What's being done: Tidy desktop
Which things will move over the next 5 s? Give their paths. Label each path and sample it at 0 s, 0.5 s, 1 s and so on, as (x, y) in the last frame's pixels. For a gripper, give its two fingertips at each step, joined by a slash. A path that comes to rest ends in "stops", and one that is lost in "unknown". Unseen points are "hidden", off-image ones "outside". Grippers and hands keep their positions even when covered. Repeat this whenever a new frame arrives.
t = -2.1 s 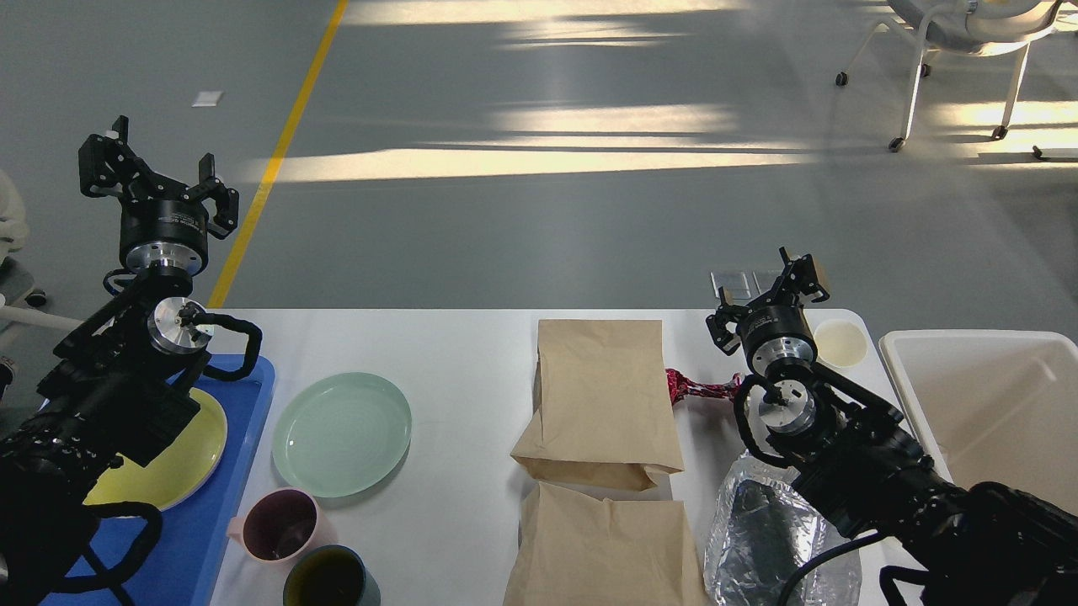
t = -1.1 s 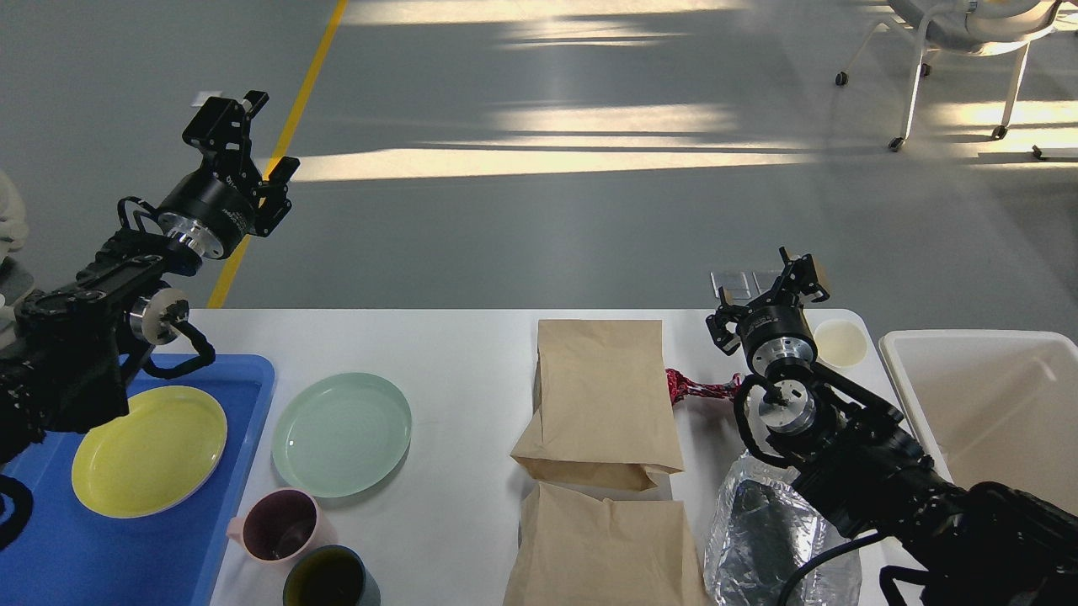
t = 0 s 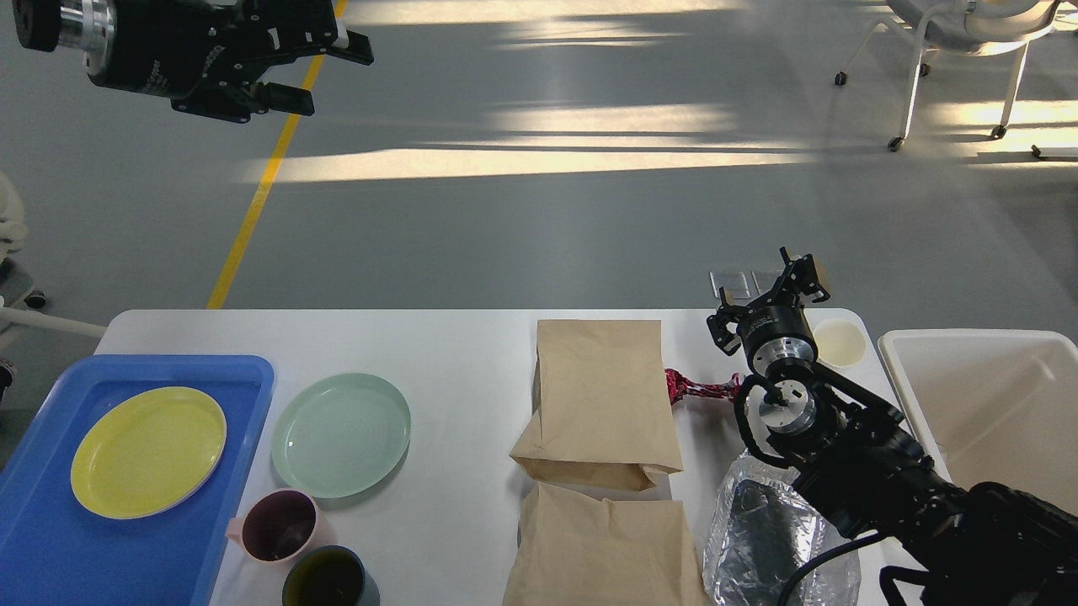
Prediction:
robot's left gripper: (373, 51)/(316, 97) (360, 87)/(273, 99) (375, 96)/(277, 101) (360, 40)/(240, 43) (323, 180)/(222, 189) (297, 324)/(213, 350) (319, 420)/(243, 448) (361, 486)/(291, 513) (344, 504)/(274, 513) (337, 527)/(297, 530) (329, 533)/(313, 534)

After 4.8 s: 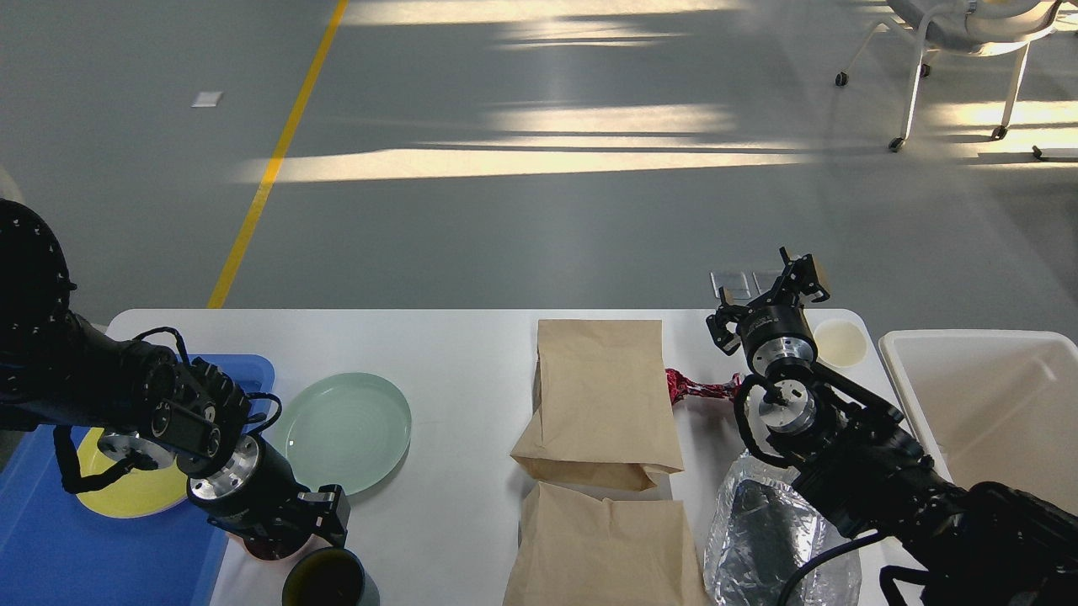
robot's left gripper: (336, 536)/(304, 538) (312, 531)/(312, 531) (300, 529)/(300, 529) (289, 470)/(289, 470) (309, 496)/(258, 503) (326, 516)/(274, 521) (346, 511)/(300, 512) (338, 523)/(338, 523) (331, 522)/(331, 522) (315, 493)/(315, 493) (324, 536)/(304, 536)

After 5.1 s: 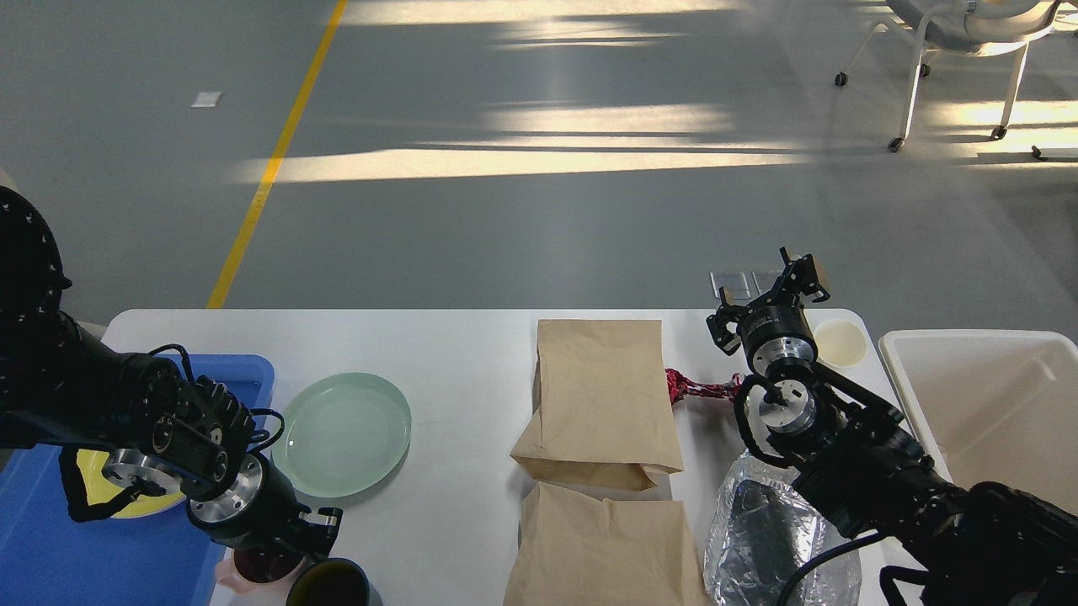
pink mug: (273, 556) (271, 556) (271, 544) (268, 533) (252, 503) (215, 418) (144, 175) (88, 201) (34, 369) (0, 493) (0, 542)
robot's left gripper: (327, 550)/(303, 551) (320, 564)/(305, 564) (319, 539)/(319, 539) (314, 524)/(314, 524) (304, 511)/(304, 511) (275, 409)/(275, 409) (219, 149)/(219, 149) (162, 176)/(162, 176) (61, 423)/(61, 423) outside (15, 525)/(15, 525)

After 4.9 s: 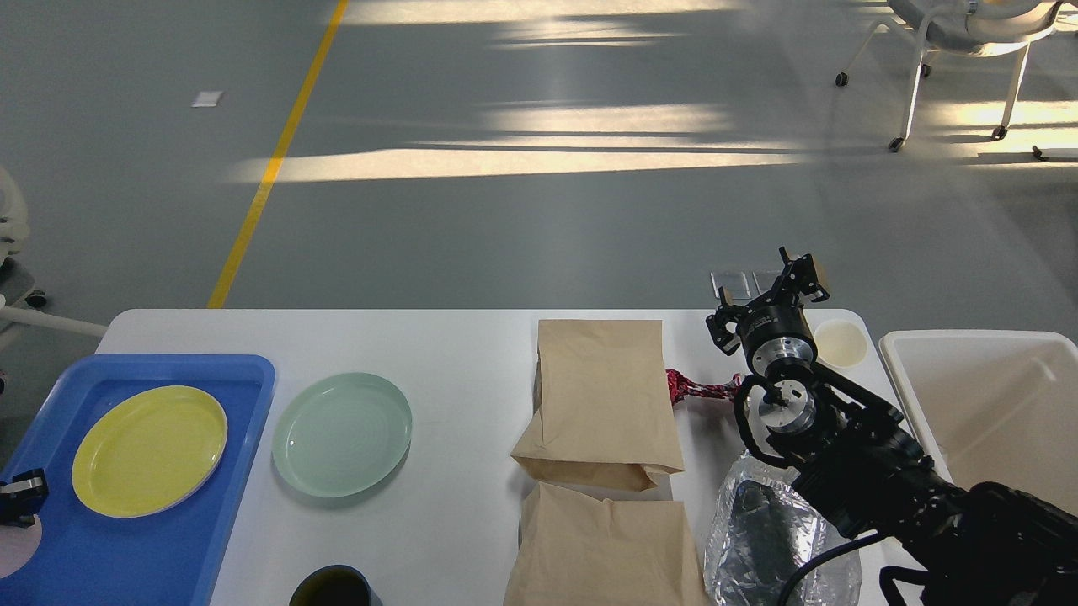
pink mug: (0, 539) (0, 569) (12, 569) stops
robot's left gripper: (17, 518)/(17, 518) (11, 548)/(6, 550) (38, 537)/outside (67, 514)/outside (60, 476)/outside (107, 398)/(34, 427) (172, 323)/(102, 344) (208, 265)/(122, 283) (259, 154)/(152, 153) (313, 220)/(219, 217) (340, 461)/(273, 448)

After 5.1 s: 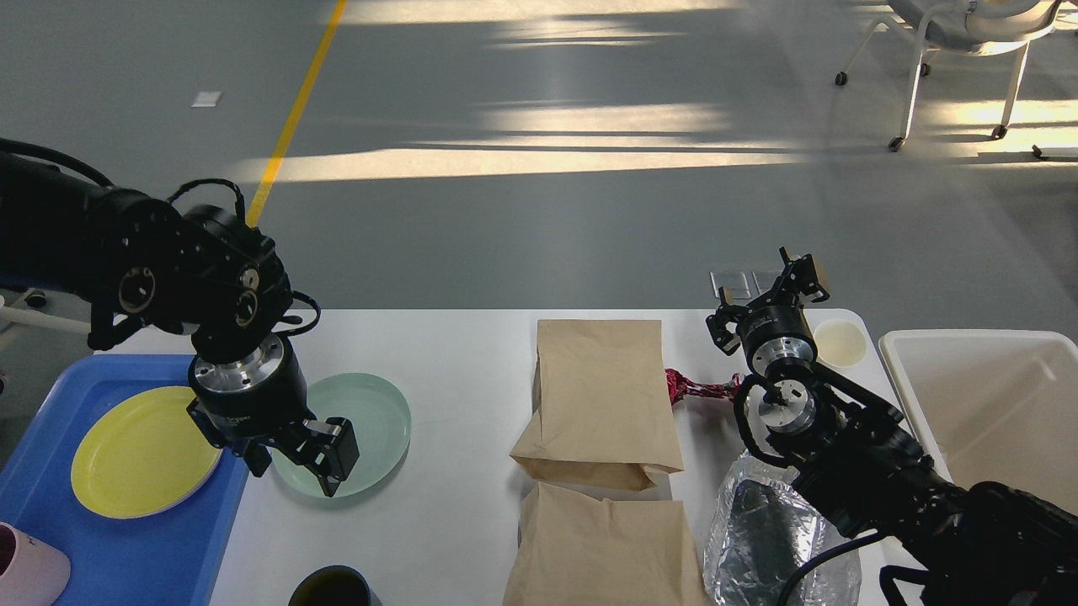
dark teal mug: (335, 604) (335, 604) (335, 604) (335, 604) (339, 604) (352, 577) (318, 402) (290, 181) (215, 294) (186, 410) (158, 501)
robot's left gripper: (333, 480)/(268, 463) (340, 549)/(290, 519) (322, 590)/(279, 551) (331, 602)/(297, 566) (323, 587)/(323, 587) (335, 568)/(335, 568) (285, 414)/(285, 414) (259, 123)/(259, 123) (182, 246)/(182, 246) (155, 410)/(155, 410) (127, 500)/(127, 500)

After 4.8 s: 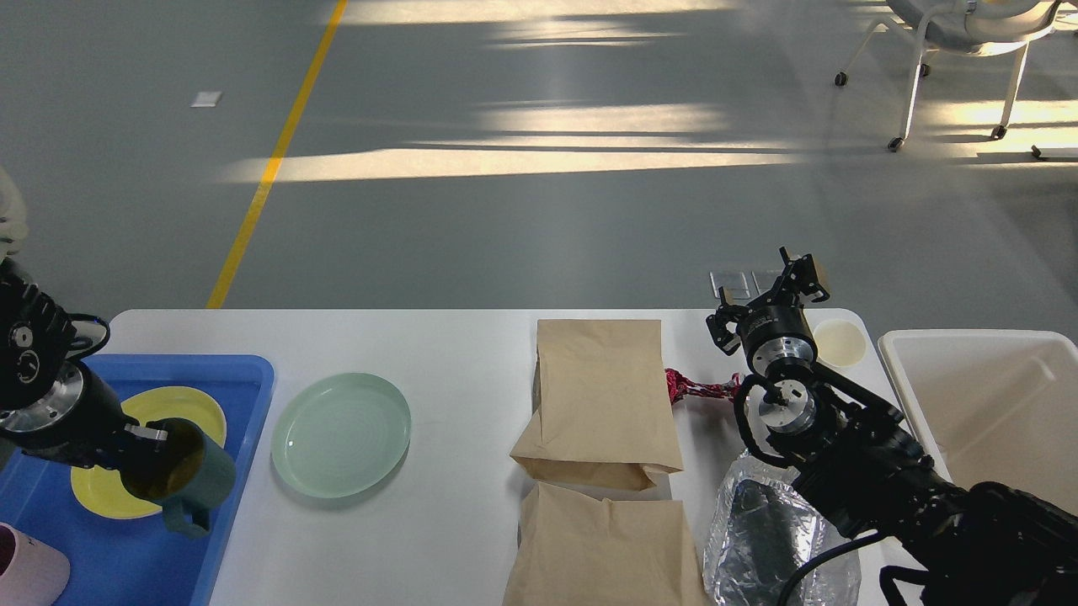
dark teal mug: (179, 471) (117, 558) stops
robot's left gripper: (142, 462)/(142, 462) (76, 562)/(76, 562) (83, 555)/(67, 556) (108, 555)/(37, 558) (99, 480)/(16, 490) (187, 331)/(106, 340) (358, 141)/(274, 141) (349, 149)/(260, 150) (316, 406)/(242, 414) (326, 418)/(262, 424) (321, 475)/(259, 484)

